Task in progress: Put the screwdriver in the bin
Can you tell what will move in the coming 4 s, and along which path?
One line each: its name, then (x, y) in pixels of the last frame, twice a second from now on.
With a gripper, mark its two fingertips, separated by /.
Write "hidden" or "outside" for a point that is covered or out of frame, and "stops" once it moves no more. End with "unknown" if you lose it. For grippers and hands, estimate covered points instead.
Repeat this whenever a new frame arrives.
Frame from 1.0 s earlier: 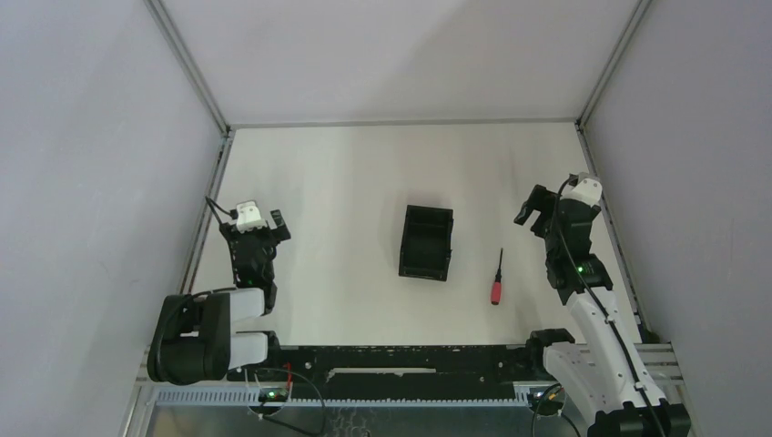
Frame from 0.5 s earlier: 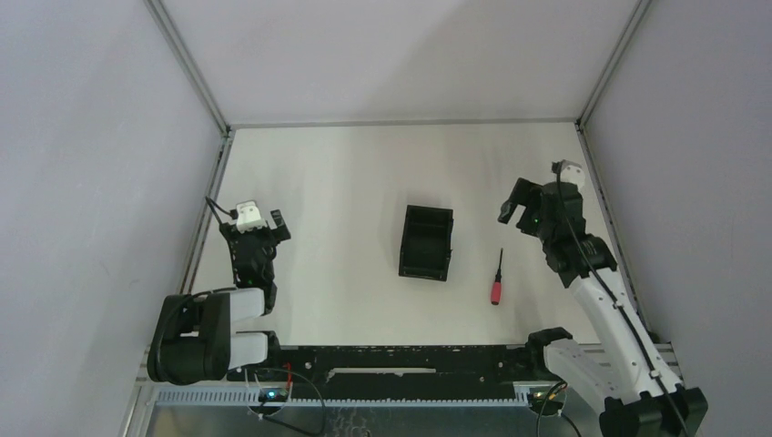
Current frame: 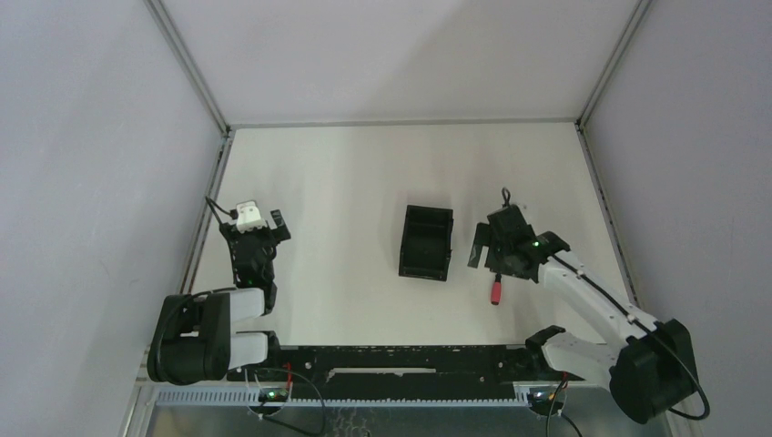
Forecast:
red-handled screwdriver: (497, 280) (495, 276) (486, 244) (444, 236) (425, 234) (428, 246) stops
right gripper: (472, 266)/(514, 272) (491, 275)/(499, 278) (481, 244)/(490, 247) (440, 239)/(449, 237) (422, 237)/(430, 234) (424, 248)/(433, 245) (419, 254)/(440, 245) (447, 244)/(477, 238) (507, 226)/(548, 231)

